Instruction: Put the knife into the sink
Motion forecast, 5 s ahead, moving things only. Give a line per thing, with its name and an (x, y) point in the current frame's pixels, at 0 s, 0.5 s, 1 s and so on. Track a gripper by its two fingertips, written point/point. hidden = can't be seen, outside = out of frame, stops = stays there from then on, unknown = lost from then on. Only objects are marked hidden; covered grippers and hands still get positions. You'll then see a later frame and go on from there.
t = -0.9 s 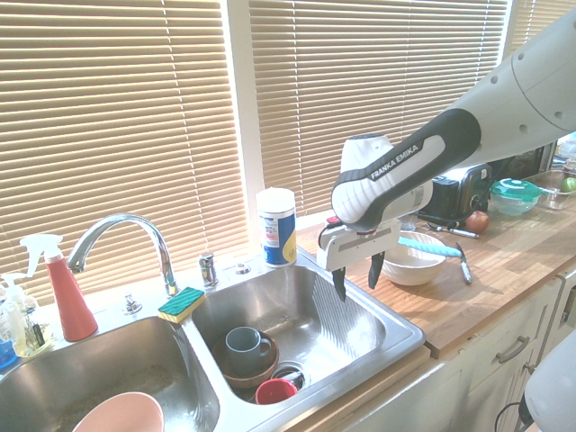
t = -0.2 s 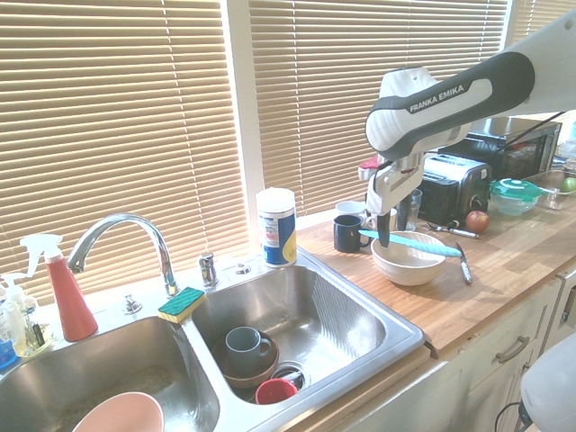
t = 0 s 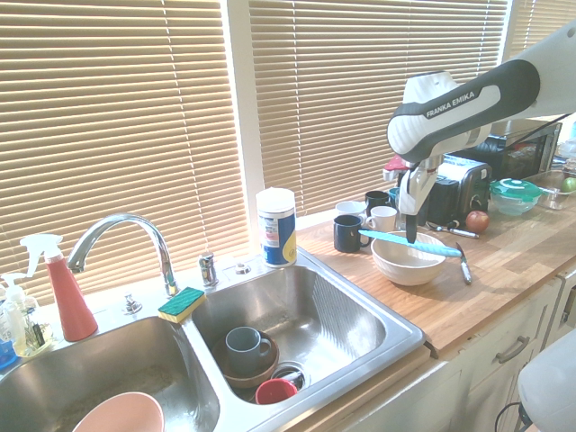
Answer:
turquoise knife: (411, 243) (411, 243) (411, 243) (411, 243) (408, 245) (405, 236) (373, 254) (333, 279) (305, 311) (298, 338) (293, 354)
white gripper with black fingers: (411, 243)/(420, 226) (417, 255)/(427, 238) (417, 257)/(426, 242) (416, 257)/(424, 244) (416, 257)/(422, 248) (413, 247)/(419, 239) (379, 266)/(386, 258) (337, 292)/(344, 285) (308, 325)/(315, 319) (304, 354)/(312, 348) (302, 371)/(310, 365)

